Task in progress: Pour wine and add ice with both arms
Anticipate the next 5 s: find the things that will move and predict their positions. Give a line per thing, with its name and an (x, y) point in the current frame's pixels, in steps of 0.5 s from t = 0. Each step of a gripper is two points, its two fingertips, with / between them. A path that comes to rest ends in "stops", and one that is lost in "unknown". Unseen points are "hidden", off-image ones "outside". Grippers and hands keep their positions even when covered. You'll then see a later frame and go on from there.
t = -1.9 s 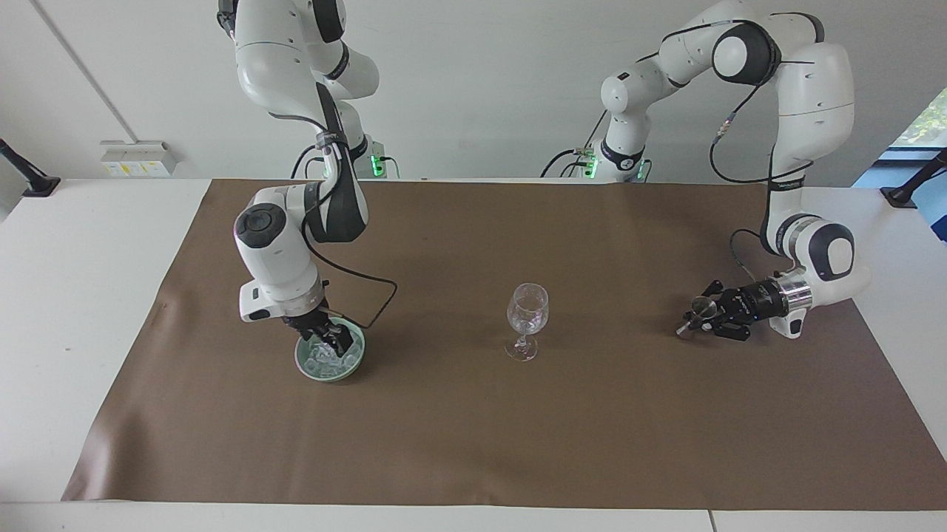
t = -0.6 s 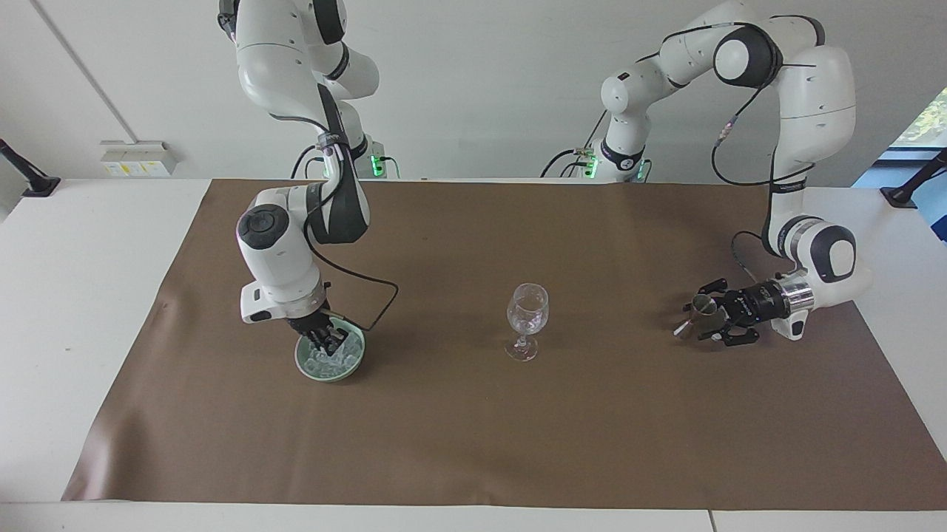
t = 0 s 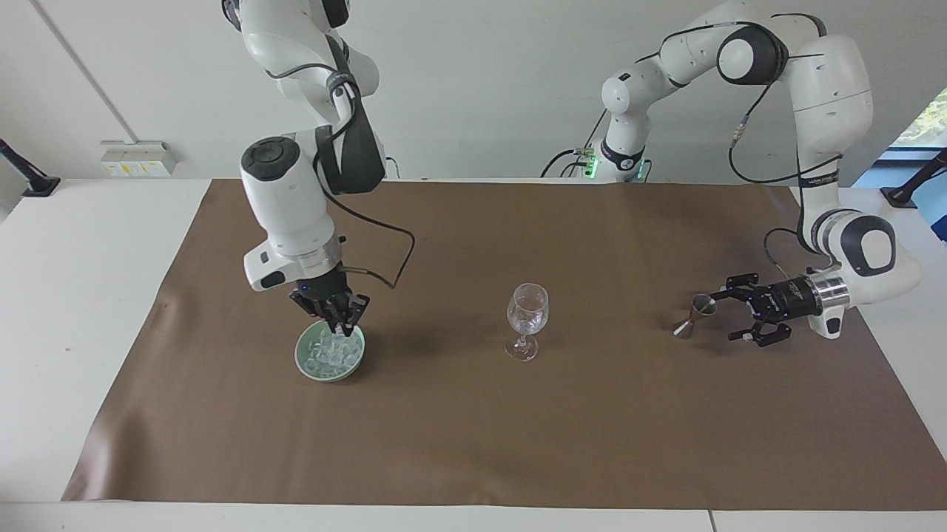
clear ice cube: (342, 332) (430, 296) (490, 274) (521, 261) (527, 264) (528, 276) (526, 284) (530, 289) stops
robot's left gripper: (730, 337)/(712, 301) (765, 331)/(746, 297) (797, 319)/(781, 287) (819, 297)/(810, 270) (827, 274)/(834, 254) (807, 266)/(828, 250) (786, 256)/(818, 246) (749, 240)/(795, 236) (731, 223)/(779, 223) (719, 215)/(768, 217) (720, 203)/(769, 204)
robot's right gripper: (337, 331)/(347, 334) (424, 299)/(437, 297) (488, 278)/(500, 274) (514, 266)/(525, 262) (520, 268)/(532, 263) (522, 283)/(533, 279) (520, 289)/(532, 284) (525, 295)/(536, 291) stops

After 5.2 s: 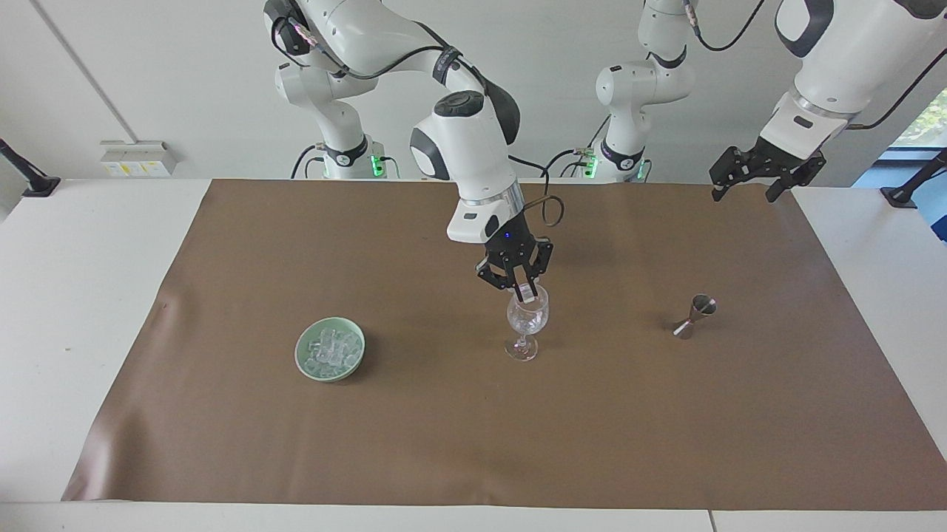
clear ice cube: (527, 293) (527, 294) (527, 307) (527, 318) stops
robot's right gripper: (522, 299)/(533, 295) (521, 300)/(533, 295) (519, 301)/(534, 295) (516, 302)/(532, 296) (466, 303)/(485, 296) (431, 299)/(453, 293) (366, 274)/(393, 270) (271, 238)/(301, 237) (243, 219)/(274, 220) (233, 217)/(264, 219) (227, 215)/(268, 216)

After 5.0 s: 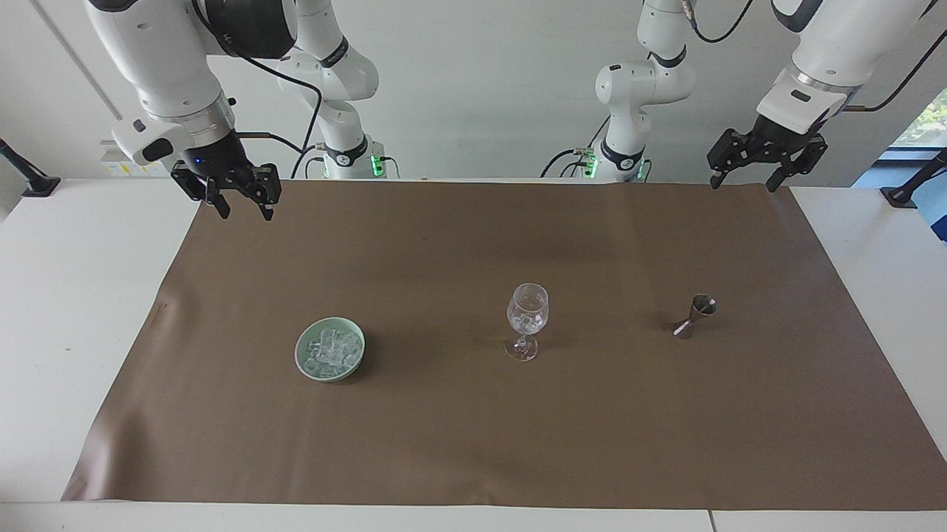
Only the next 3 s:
robot's right gripper: (229, 215)/(267, 217) (219, 213)/(261, 217) (203, 207)/(256, 215) (196, 206)/(251, 210) (191, 198)/(247, 201) stops

